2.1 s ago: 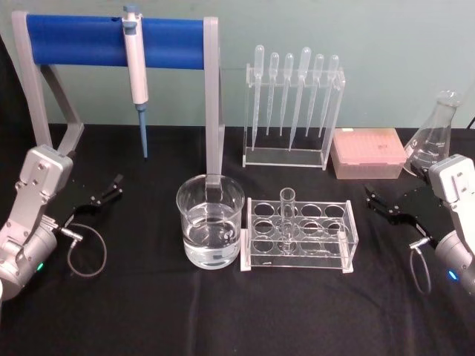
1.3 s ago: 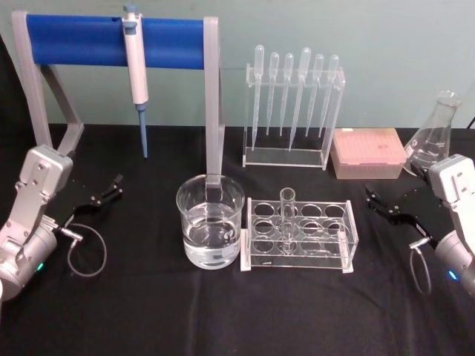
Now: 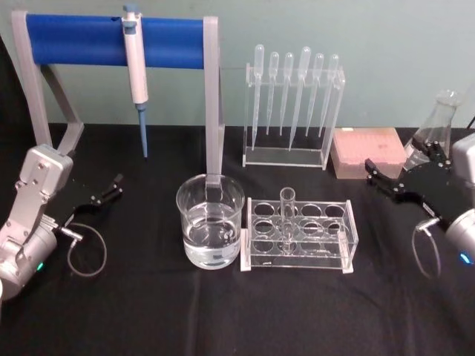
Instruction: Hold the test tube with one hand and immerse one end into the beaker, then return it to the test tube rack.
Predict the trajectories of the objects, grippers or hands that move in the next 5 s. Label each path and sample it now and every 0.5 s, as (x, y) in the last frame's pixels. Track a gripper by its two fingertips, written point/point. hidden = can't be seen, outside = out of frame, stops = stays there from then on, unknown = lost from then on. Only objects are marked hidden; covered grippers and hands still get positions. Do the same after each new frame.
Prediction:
glass test tube: (287, 221) (287, 221) (287, 221) (287, 221) (287, 221) (287, 221) (287, 221) (288, 221) (288, 219) (294, 207) (302, 180)
robot's right gripper: (369, 167)/(413, 143) (367, 186)/(403, 153) (356, 232)/(373, 184) (326, 248)/(335, 197) (299, 235)/(307, 187) (285, 233)/(294, 187) (278, 233)/(288, 188) (279, 227)/(287, 192) (284, 215)/(286, 203) (288, 212)/(291, 201) (303, 167)/(306, 155)

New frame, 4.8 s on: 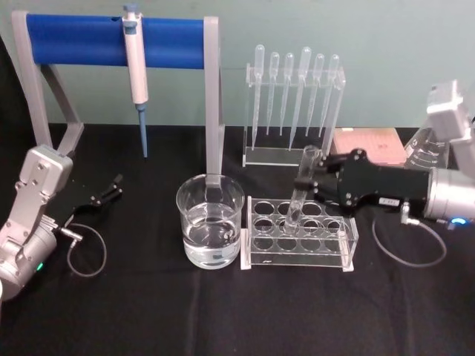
glass test tube: (301, 190) (304, 164) (305, 151) stops
robot's right gripper: (299, 184)/(302, 173) (305, 144)/(308, 132) stops

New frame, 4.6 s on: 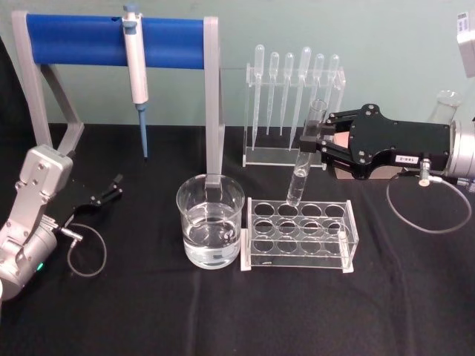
glass test tube: (306, 153) (306, 153) (306, 153) (306, 153) (306, 153) (306, 153) (304, 152) (284, 131) (241, 117) (222, 138) (216, 163)
robot's right gripper: (304, 146)/(307, 134) (304, 146)/(307, 134) (304, 146)/(307, 134) (304, 146)/(307, 134) (304, 146)/(307, 134) (304, 146)/(307, 134) (302, 145)/(305, 133) (283, 124)/(286, 112) (239, 109)/(242, 97) (216, 130)/(219, 118) (211, 159)/(214, 148)

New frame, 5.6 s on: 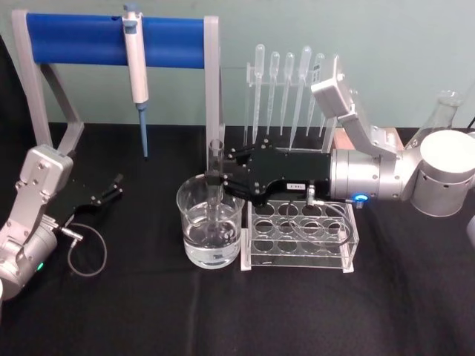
glass test tube: (215, 185) (216, 195) (217, 202) (217, 208) stops
robot's right gripper: (210, 180)/(213, 168) (212, 191)/(215, 180) (213, 198)/(216, 187) (213, 205)/(216, 194) stops

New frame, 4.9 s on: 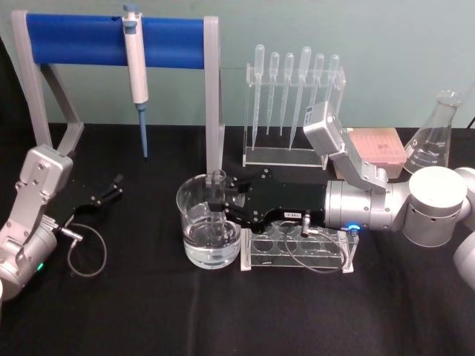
glass test tube: (217, 210) (217, 210) (217, 210) (217, 210) (217, 210) (217, 210) (217, 210) (217, 210) (220, 185) (222, 156) (248, 135)
robot's right gripper: (213, 206)/(216, 196) (213, 206)/(216, 195) (213, 206)/(216, 195) (213, 206)/(216, 195) (213, 206)/(216, 195) (213, 206)/(216, 195) (213, 206)/(216, 195) (213, 206)/(216, 195) (212, 194)/(215, 183) (215, 154)/(218, 141) (244, 125)/(247, 111)

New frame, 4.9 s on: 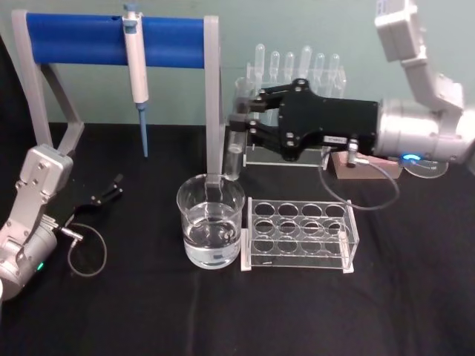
glass test tube: (237, 129) (290, 158) (314, 180) (308, 188) (305, 195) (301, 207) (298, 213) (299, 220) stops
robot's right gripper: (233, 125)/(237, 112) (285, 152)/(290, 138) (313, 176)/(318, 163) (304, 182)/(309, 170) (304, 189)/(309, 177) (298, 204)/(302, 193) (295, 208)/(300, 197) (290, 214)/(302, 189) (290, 207)/(312, 162) (324, 154)/(360, 116) (355, 146)/(399, 123)

